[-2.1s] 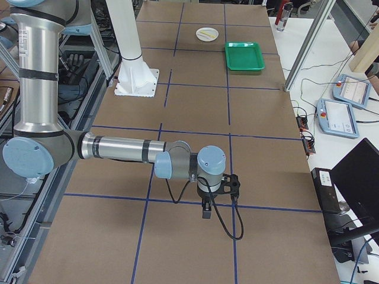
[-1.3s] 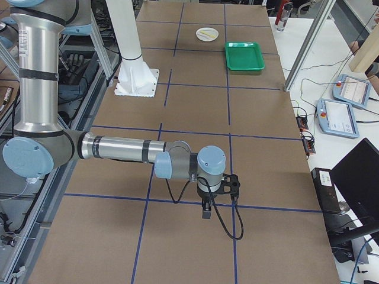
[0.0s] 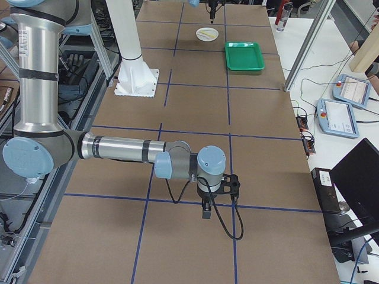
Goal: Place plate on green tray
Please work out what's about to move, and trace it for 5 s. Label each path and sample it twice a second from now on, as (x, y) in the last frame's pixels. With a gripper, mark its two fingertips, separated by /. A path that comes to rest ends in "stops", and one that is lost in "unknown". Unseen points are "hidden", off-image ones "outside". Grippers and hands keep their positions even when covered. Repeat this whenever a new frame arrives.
white plate with yellow utensil: (207, 34) (207, 34) (207, 34) (206, 34) (206, 34) (209, 29) (219, 31) (232, 39) (242, 46) (243, 50) (245, 54)
right gripper: (212, 23)/(212, 21) (210, 29)/(210, 27) (209, 30)/(210, 28) (208, 29)/(209, 27) (208, 28)/(208, 27) (210, 24)/(211, 23) (218, 26)/(218, 25) (229, 33)/(229, 32) (238, 40)/(238, 39) (239, 44)/(238, 43) (240, 49)/(239, 47)

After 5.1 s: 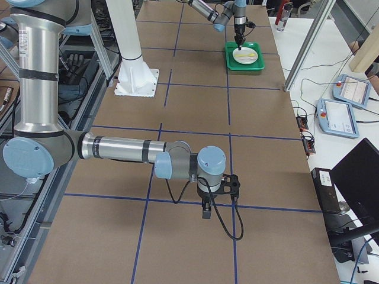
right gripper: (240, 50)/(239, 49) (240, 43)/(239, 41) (241, 35)/(238, 33) (242, 29)/(237, 26) outside outside outside outside outside outside outside

